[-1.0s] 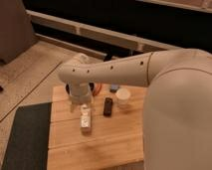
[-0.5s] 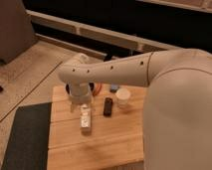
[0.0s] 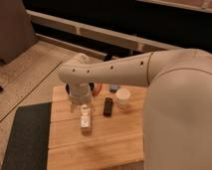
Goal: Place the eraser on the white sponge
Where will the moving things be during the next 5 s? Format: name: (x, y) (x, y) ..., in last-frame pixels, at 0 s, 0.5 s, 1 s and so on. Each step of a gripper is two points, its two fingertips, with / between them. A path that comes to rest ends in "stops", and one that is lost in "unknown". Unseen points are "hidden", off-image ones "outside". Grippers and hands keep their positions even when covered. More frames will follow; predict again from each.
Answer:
robot's right gripper: (74, 112)/(94, 109) (74, 112)/(94, 109) (74, 112)/(94, 109) (79, 106)/(98, 107) (94, 106)/(111, 108) (96, 107)/(113, 105) (95, 105)/(113, 102) (98, 105)/(115, 103) (100, 105)/(117, 104) (98, 106)/(115, 105) (98, 110)/(114, 108)

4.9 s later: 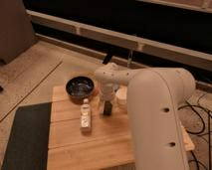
black eraser: (108, 107) (108, 107) (107, 107) (107, 99) (109, 89) (110, 85) (111, 81) (114, 80) hidden hidden hidden
robot's right gripper: (98, 109)/(114, 107) (100, 110)/(113, 109) (106, 110)/(108, 110) (107, 99)/(108, 98) (110, 87)/(111, 87) (110, 88)/(111, 87) (110, 82)/(111, 82) (114, 81)/(115, 80) (115, 80)/(116, 80) (108, 85)/(116, 83) (108, 87)/(123, 85)

